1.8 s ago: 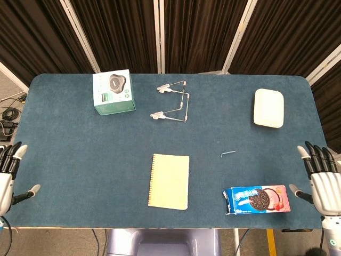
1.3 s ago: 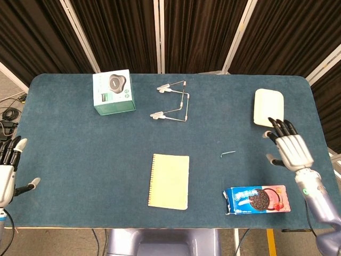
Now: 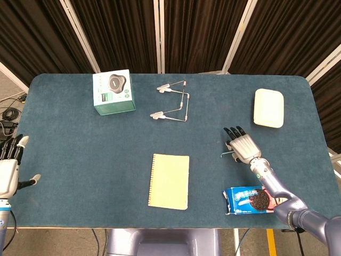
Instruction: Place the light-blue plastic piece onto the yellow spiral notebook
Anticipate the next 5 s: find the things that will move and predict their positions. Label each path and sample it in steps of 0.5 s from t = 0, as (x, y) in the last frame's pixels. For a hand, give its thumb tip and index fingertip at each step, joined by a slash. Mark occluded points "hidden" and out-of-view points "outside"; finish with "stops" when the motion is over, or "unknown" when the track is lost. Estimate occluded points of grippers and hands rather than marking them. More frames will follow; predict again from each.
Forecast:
light-blue plastic piece: (228, 153) (227, 153) (216, 157) (191, 165) (175, 171) (171, 173) stops
left robot hand: (39, 175)/(28, 137) (40, 175)/(28, 137) (41, 176)/(30, 137) (41, 176)/(30, 137) (41, 176)/(30, 137) (44, 176)/(34, 137) (72, 169)/(74, 140) (117, 165)/(128, 151) (148, 173)/(157, 167) (156, 178)/(164, 173) (161, 180)/(170, 177)
right robot hand: (233, 154)/(230, 149) (232, 154)/(229, 150) (220, 155)/(216, 151) (193, 162)/(187, 156) (175, 168)/(167, 162) (176, 160)/(167, 151) (226, 157)/(218, 135) (278, 163)/(275, 129) (288, 167)/(292, 130) (291, 166)/(296, 129) (291, 165)/(297, 129)

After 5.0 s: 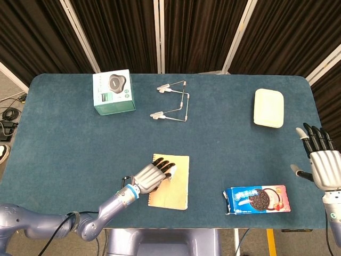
light-blue plastic piece: (172, 173) (171, 178) stops
left robot hand: (161, 180)/(170, 177) (160, 181)/(168, 178) (159, 182)/(166, 178) (158, 183)/(166, 179) (159, 182)/(166, 178) (159, 183)/(166, 179) (161, 183)/(169, 180) (161, 183)/(169, 179) (161, 183)/(168, 179) (155, 178)/(163, 173) (126, 169)/(131, 149)

